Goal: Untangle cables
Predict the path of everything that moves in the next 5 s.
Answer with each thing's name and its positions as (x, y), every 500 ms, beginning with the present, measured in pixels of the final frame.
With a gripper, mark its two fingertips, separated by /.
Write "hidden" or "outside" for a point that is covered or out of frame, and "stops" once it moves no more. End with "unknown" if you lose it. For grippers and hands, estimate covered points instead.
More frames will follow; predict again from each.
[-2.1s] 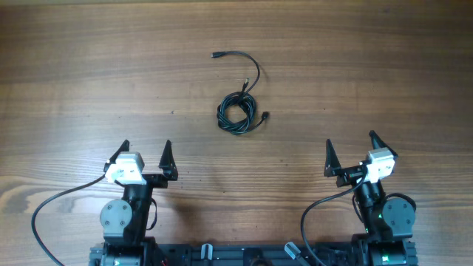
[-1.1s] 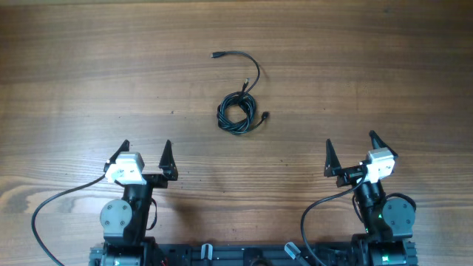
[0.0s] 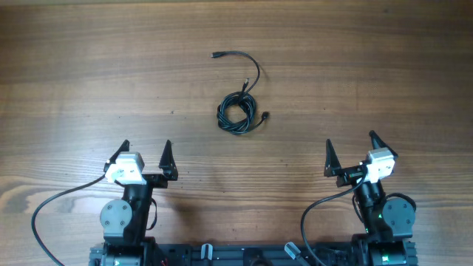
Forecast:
tangled black cable bundle: (239, 105) (239, 105) (239, 105) (239, 105) (239, 105) (239, 105) (239, 105) (239, 105) (243, 102) (240, 95) (252, 76)
robot's left gripper: (130, 141)/(168, 141) (130, 141)/(168, 141) (130, 140)/(168, 141) (118, 117)/(161, 118) (144, 67)/(184, 68) (185, 70)/(220, 75) (213, 91)/(230, 94) (222, 97)/(231, 99) (232, 100)/(234, 101) (227, 94)/(227, 94) (241, 80)/(241, 80)
robot's right gripper: (329, 140)/(369, 132) (329, 140)/(369, 132) (328, 140)/(369, 132) (333, 141)/(376, 129) (332, 107)/(376, 92) (310, 86)/(343, 81) (307, 87)/(335, 83) (307, 87)/(335, 84) (307, 88)/(335, 85) (307, 86)/(335, 84) (300, 79)/(325, 84)

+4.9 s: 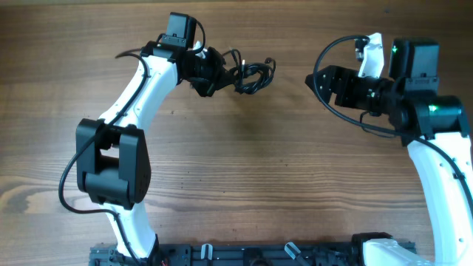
tangled black cable bundle: (249, 77) (262, 73) (266, 71) (265, 72) (265, 75) (269, 81) (273, 88) (273, 97) (280, 111) (270, 108) (268, 96)
robot's left gripper: (238, 80)/(238, 80) (254, 81)/(254, 81) (257, 81)/(257, 80) (257, 81)/(257, 80) (257, 81)/(257, 80) (253, 82)/(253, 82) (246, 82)/(246, 82) (242, 81)/(242, 81) (217, 76)/(236, 73) (250, 85)/(265, 82) (264, 93)/(277, 94)
robot's right gripper: (306, 79)/(332, 85) (275, 76)/(298, 80) (269, 77)/(281, 71) (256, 83)/(268, 71) (254, 78)/(257, 75) (280, 80)/(283, 80) (298, 90)/(299, 90) (297, 103)/(297, 102) (293, 95)/(294, 95) (284, 94)/(285, 94) (291, 81)/(292, 81)

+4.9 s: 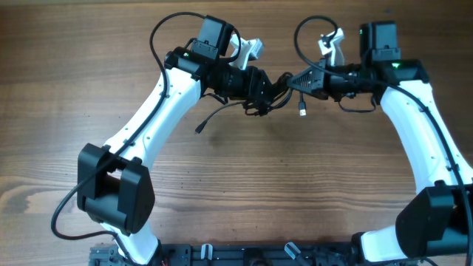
tangled black cable bundle: (266, 96) (272, 94) (272, 87) (269, 86) (259, 87) (250, 87) (253, 81) (256, 75) (275, 71) (304, 69) (293, 88)
robot's left gripper: (263, 93)/(276, 93) (278, 98)/(288, 100) (277, 87)/(291, 86) (284, 92)/(290, 91) (267, 92)/(268, 92) (259, 79)/(259, 78) (262, 60)/(262, 59) (269, 62)/(269, 61) (272, 59)/(273, 59) (273, 60)/(273, 59) (266, 61)/(266, 61)
robot's right gripper: (290, 83)/(291, 83) (290, 79)/(290, 79) (290, 78)/(290, 78) (289, 73)/(289, 74) (316, 81)/(317, 82) (316, 71)/(329, 74) (275, 72)/(289, 72) (273, 61)/(283, 65) (294, 64)/(295, 64) (400, 62)/(400, 62) (370, 73)/(370, 73)

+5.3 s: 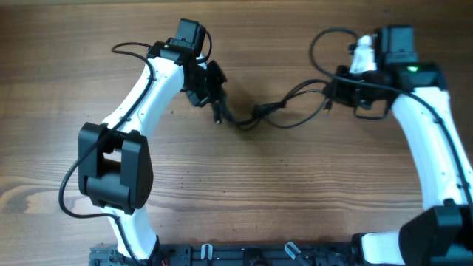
tangled black cable bundle: (271, 108) (260, 113) (260, 113) (262, 110) (266, 105) (269, 101) (274, 87) (279, 74) (279, 75) (279, 80) (282, 83)
robot's left gripper: (223, 96)/(223, 96) (196, 102)/(216, 98) (257, 88)/(275, 96) (258, 103)/(272, 111) (264, 108)/(264, 108) (268, 106)/(268, 106) (280, 73)/(280, 73) (276, 68)/(276, 68) (280, 70)/(280, 70) (288, 76)/(288, 76) (283, 71)/(283, 71)
robot's right gripper: (323, 92)/(323, 92) (321, 100)/(321, 100) (317, 100)/(318, 100) (317, 100)/(317, 100) (349, 87)/(362, 95) (311, 84)/(327, 92) (302, 78)/(315, 82) (306, 66)/(314, 68) (294, 64)/(298, 65) (288, 66)/(292, 67) (296, 76)/(298, 76)

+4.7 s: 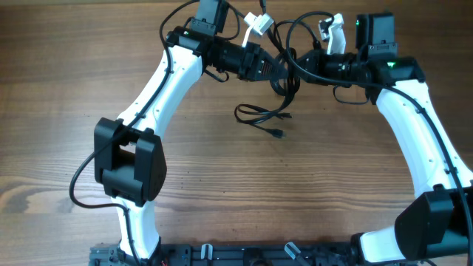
tangled black cable bundle: (279, 80) (284, 85) (277, 85) (285, 78) (288, 78) (288, 79) (281, 76) (284, 80) (267, 48) (264, 51) (262, 55)
robot's left gripper: (288, 75)/(288, 75) (276, 72)/(276, 72) (248, 71)/(248, 71) (278, 60)/(278, 60) (284, 65)/(284, 65) (286, 67)/(286, 67) (266, 70)/(266, 70) (266, 68)/(266, 68) (262, 29)/(262, 29) (260, 14)/(260, 14) (262, 29)/(262, 29)
robot's right gripper: (290, 67)/(292, 68) (297, 76)/(299, 76) (307, 72)/(307, 72) (306, 71)/(314, 71) (300, 63)/(308, 63) (303, 71)/(309, 71) (308, 69)/(309, 69) (336, 80)/(336, 80) (341, 85)/(352, 91) (305, 60)/(323, 62) (273, 65)/(289, 68)

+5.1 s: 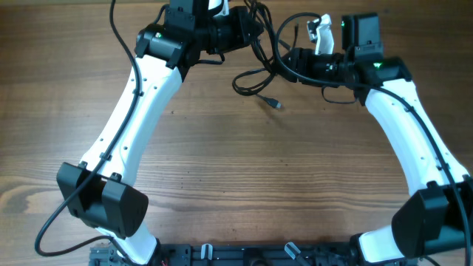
tangled black cable bundle: (263, 55) (256, 59) (269, 65) (281, 74) (259, 77) (257, 104) (256, 115) stops
robot's left gripper: (262, 29)/(263, 29) (262, 31)/(262, 31) (244, 46)/(245, 46) (220, 47)/(221, 46) (208, 45)/(208, 45) (194, 65)/(226, 65) (215, 67)/(230, 63) (243, 90)/(256, 90) (248, 91)/(259, 88) (247, 93)/(257, 86) (250, 89)/(260, 84)
robot's right gripper: (273, 66)/(288, 70) (264, 61)/(277, 65) (299, 70)/(299, 70) (341, 54)/(342, 54) (354, 50)/(355, 50) (348, 73)/(350, 73) (340, 75)/(364, 85) (340, 77)/(364, 86) stops

